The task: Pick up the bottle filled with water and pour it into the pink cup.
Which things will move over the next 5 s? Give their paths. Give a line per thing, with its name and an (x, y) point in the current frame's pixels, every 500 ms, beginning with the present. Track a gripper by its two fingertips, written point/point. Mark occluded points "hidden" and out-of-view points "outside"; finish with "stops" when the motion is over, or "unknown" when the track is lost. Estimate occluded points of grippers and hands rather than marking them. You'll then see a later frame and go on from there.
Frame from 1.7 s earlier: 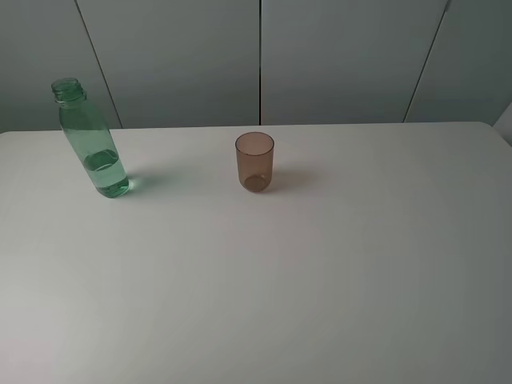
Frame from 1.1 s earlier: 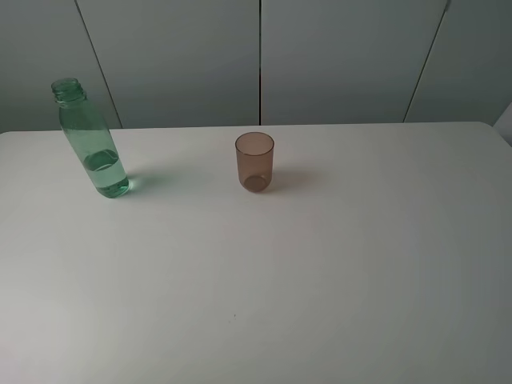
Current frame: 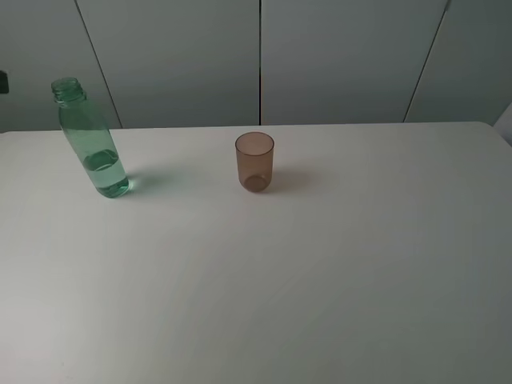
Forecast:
black robot gripper: outside outside (82, 162)/(29, 149) (85, 164)/(33, 150) (88, 165)/(37, 152) (87, 154)/(35, 143) (96, 149)/(44, 139) (111, 149)/(60, 139) (124, 150)/(75, 140) (130, 153)/(85, 143) (131, 152)/(92, 143)

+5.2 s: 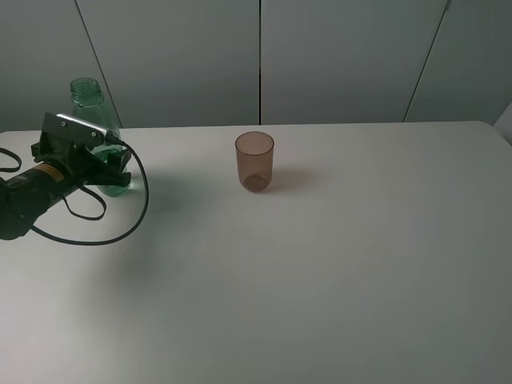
green transparent bottle: (101, 138) (100, 119) (117, 78) (149, 50) (190, 54) (212, 65) (229, 77) (244, 90) (244, 99) (243, 105) (243, 106)
black robot gripper: (131, 151)/(94, 142) (132, 135)/(94, 124) (148, 99)/(111, 81) (177, 75)/(148, 48) (214, 81)/(190, 48) (231, 90)/(211, 55) (243, 99)/(228, 63) (253, 111)/(246, 73) (248, 117)/(251, 78) (243, 120)/(252, 81) (241, 119)/(253, 82)

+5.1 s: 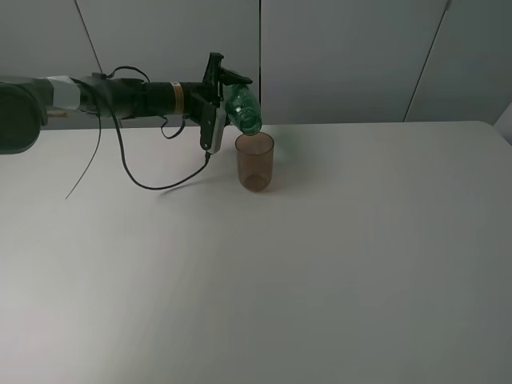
green transparent bottle: (242, 106) (242, 95) (242, 83) (245, 83) (243, 85) (242, 82) (240, 83) (240, 83) (239, 82) stops
black robot gripper: (241, 118)/(253, 82) (240, 106)/(254, 72) (240, 93)/(256, 60) (241, 93)/(257, 60) (240, 94)/(257, 62) (238, 91)/(255, 59) stops

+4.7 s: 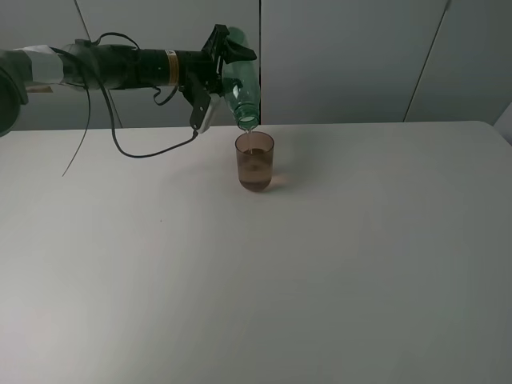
green transparent bottle: (240, 78) (238, 79) (236, 79) (234, 79) (171, 71) (105, 62) (92, 100) (96, 122) (98, 126) stops
black robot gripper: (238, 86)/(257, 58) (238, 91)/(249, 59) (238, 96)/(242, 60) (238, 101)/(234, 62) (188, 89)/(166, 66) (136, 77)/(96, 71) (122, 115)/(83, 110) (124, 136)/(86, 130) (127, 137)/(89, 133) (129, 135)/(89, 132) (130, 137)/(83, 132)

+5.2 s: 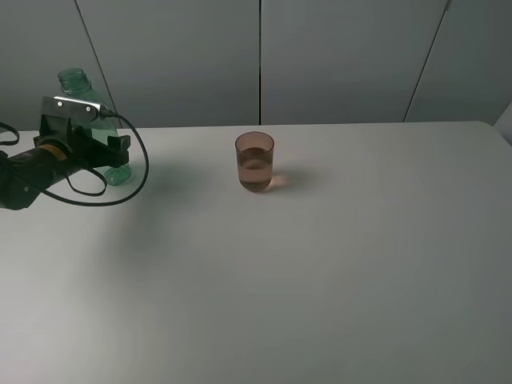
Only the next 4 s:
black robot gripper: (130, 138)/(81, 132) (130, 145)/(79, 135) (125, 155)/(74, 140) (95, 144)/(49, 124) (46, 121)/(7, 95) outside outside outside outside

